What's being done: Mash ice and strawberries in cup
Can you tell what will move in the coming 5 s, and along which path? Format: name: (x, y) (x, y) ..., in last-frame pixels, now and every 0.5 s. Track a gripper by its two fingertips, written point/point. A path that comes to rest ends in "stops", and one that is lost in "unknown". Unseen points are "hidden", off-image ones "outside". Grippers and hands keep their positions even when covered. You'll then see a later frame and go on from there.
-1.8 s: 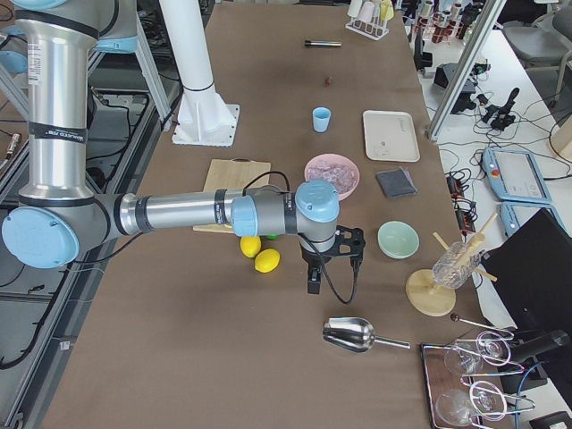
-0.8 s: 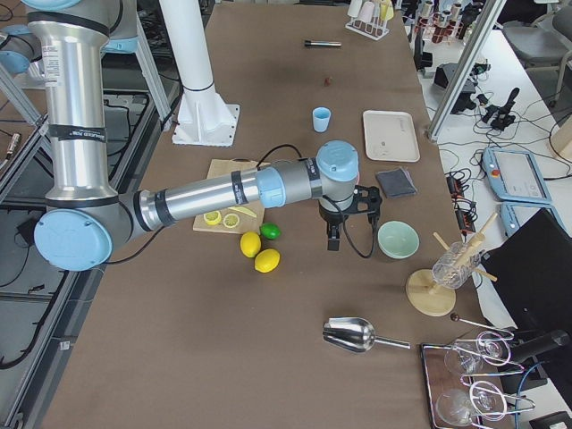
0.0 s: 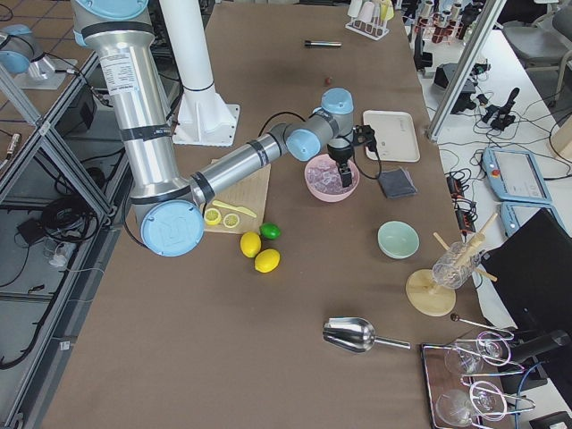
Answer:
robot's right gripper: (338, 165)/(345, 185) (330, 155)/(339, 171) (326, 163)/(336, 177) (322, 174)/(333, 186) (319, 178)/(330, 189) (319, 179)/(328, 189) (322, 172)/(330, 182) (328, 162)/(334, 174) (330, 161)/(332, 175) (329, 164)/(329, 177) (327, 166)/(326, 177)

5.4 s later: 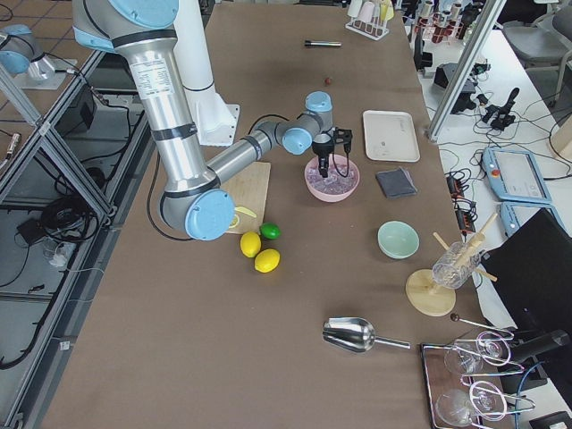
clear ice cube: (325, 178) (325, 178) (325, 178) (326, 176) (326, 166) (325, 154) (319, 134) (316, 120) (320, 116) (323, 114) hidden
robot's right gripper: (326, 167)/(325, 177) (326, 168)/(325, 176) (327, 169)/(326, 177) (327, 171)/(327, 177) (329, 164)/(329, 170) (325, 147)/(325, 152) (316, 127)/(316, 131) (316, 111)/(317, 115) (320, 108)/(321, 112) stops

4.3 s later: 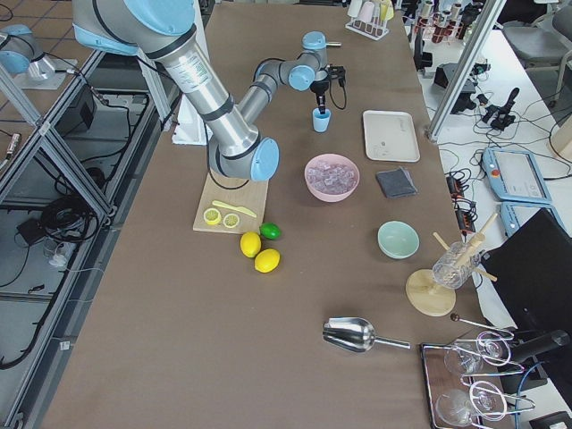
robot's right gripper: (322, 109)/(322, 113) (323, 110)/(324, 114) (323, 109)/(323, 113) (322, 110)/(323, 115) (323, 105)/(324, 115) (341, 100)/(344, 114) (342, 121)/(349, 138) (335, 157)/(342, 174) (339, 171)/(345, 189) (334, 156)/(338, 174) (326, 161)/(332, 176)

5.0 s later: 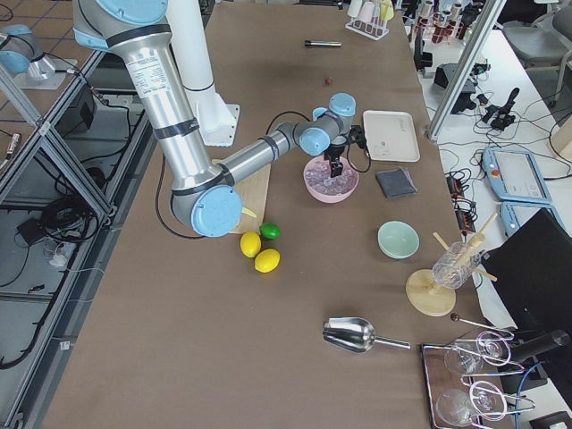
clear ice cube: (338, 181) (338, 181) (338, 181) (338, 181) (338, 181) (338, 181) (338, 181) (338, 181) (337, 179) (336, 174) (337, 155)
robot's right gripper: (326, 160)/(332, 176) (328, 166)/(335, 182) (329, 170)/(336, 185) (328, 170)/(334, 184) (328, 169)/(333, 182) (328, 170)/(333, 182) (328, 171)/(333, 183) (329, 172)/(333, 182) (329, 173)/(332, 180) (330, 171)/(332, 176) (332, 158)/(334, 163)

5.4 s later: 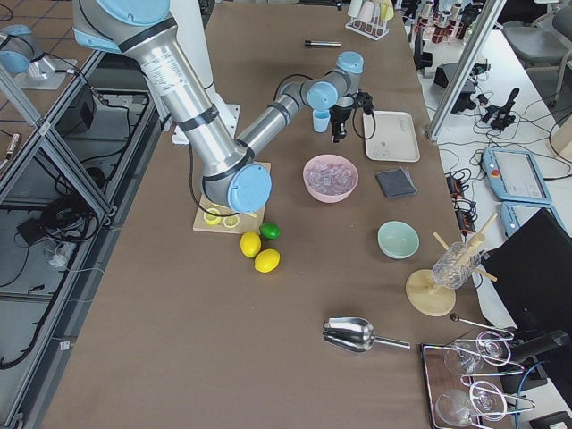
clear ice cube: (338, 141) (329, 125) (320, 111) (321, 112) (322, 113) hidden hidden hidden hidden hidden hidden
robot's right gripper: (333, 136)/(335, 141) (323, 113)/(324, 118) (318, 106)/(319, 110) (320, 107)/(320, 111) (322, 108)/(322, 112) (323, 108)/(324, 112) (322, 104)/(323, 114) (329, 102)/(330, 115) (333, 127)/(337, 141) (334, 150)/(336, 165) (332, 165)/(333, 178)

